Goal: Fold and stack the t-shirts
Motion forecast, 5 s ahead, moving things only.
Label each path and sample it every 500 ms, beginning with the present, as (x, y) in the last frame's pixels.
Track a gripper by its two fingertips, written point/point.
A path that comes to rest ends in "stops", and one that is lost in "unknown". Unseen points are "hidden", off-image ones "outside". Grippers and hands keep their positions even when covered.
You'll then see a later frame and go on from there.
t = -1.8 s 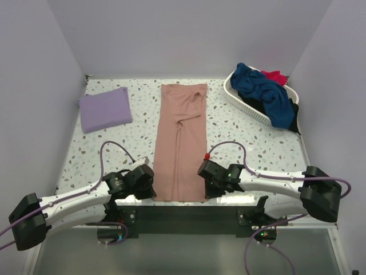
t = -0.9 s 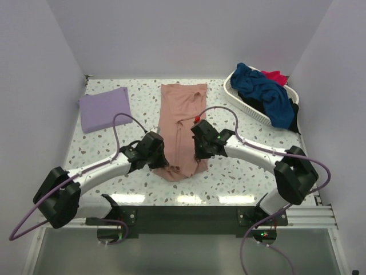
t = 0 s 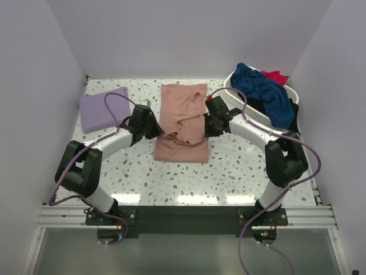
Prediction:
robot's left gripper: (163, 132)/(163, 132) (162, 125)/(162, 125) (164, 124)/(164, 124) (156, 111)/(169, 104) (168, 133)/(183, 132) (170, 141)/(185, 141) (167, 144)/(182, 145) (171, 147)/(187, 149) (153, 137)/(169, 136) (150, 148)/(164, 147) (150, 152)/(162, 152)
robot's right gripper: (206, 136)/(206, 136) (207, 132)/(207, 132) (207, 131)/(207, 131) (202, 113)/(215, 115) (185, 129)/(196, 128) (183, 138)/(193, 137) (178, 120)/(188, 119) (187, 115)/(200, 114) (199, 143)/(212, 143) (198, 152)/(209, 152) (197, 154)/(206, 154)

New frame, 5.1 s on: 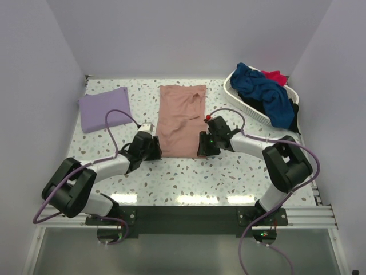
pink printed t-shirt: (182, 121) (184, 126) (190, 136) (198, 148) (201, 150) (203, 147) (203, 145) (204, 144) (204, 142) (204, 140) (204, 139)
robot's left gripper: (152, 152)/(161, 152) (158, 153)/(158, 153) (161, 158)/(161, 158) (170, 170)/(170, 170) (178, 156)/(178, 156) (183, 140)/(183, 140) (181, 133)/(181, 133) (183, 127)/(183, 127) (183, 122)/(183, 122) (167, 110)/(182, 108) (166, 139)/(179, 137)
robot's right gripper: (198, 155)/(204, 155) (202, 157)/(202, 157) (213, 165)/(213, 165) (223, 180)/(224, 180) (224, 165)/(224, 165) (227, 144)/(227, 144) (226, 133)/(227, 133) (225, 129)/(226, 129) (223, 124)/(223, 124) (217, 107)/(233, 107) (218, 131)/(232, 132)

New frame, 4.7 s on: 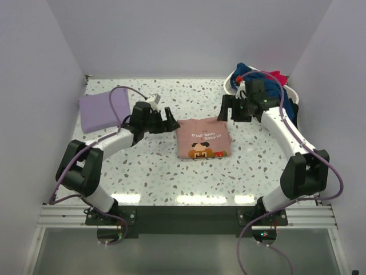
pink printed t-shirt: (204, 139) (204, 139) (204, 138) (203, 138) (203, 138) (190, 128) (165, 113) (135, 102) (122, 101) (109, 101) (106, 106)
robot's left gripper: (165, 127)/(179, 125) (169, 138)/(181, 136) (170, 144)/(182, 141) (183, 143)/(195, 139) (192, 140)/(195, 139) (180, 131)/(180, 130) (154, 107)/(154, 107) (127, 96)/(127, 96) (111, 92)/(111, 92) (98, 96)/(99, 96) (95, 103)/(96, 103)
robot's right gripper: (219, 119)/(234, 120) (218, 134)/(229, 135) (217, 139)/(228, 140) (216, 139)/(226, 140) (211, 140)/(221, 140) (210, 143)/(224, 143) (210, 143)/(224, 143) (208, 144)/(221, 144) stops

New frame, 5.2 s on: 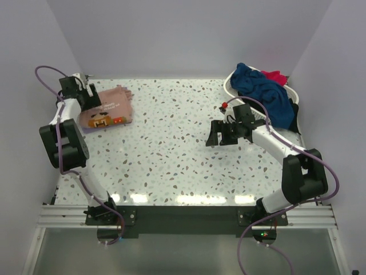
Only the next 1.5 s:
robot's left gripper: (83, 109)/(99, 103) (59, 94)/(80, 83) (129, 112)/(150, 112) (145, 126)/(166, 128)
robot's right gripper: (206, 145)/(219, 144) (206, 143)/(220, 142) (207, 140)/(222, 139) (208, 136)/(223, 135)

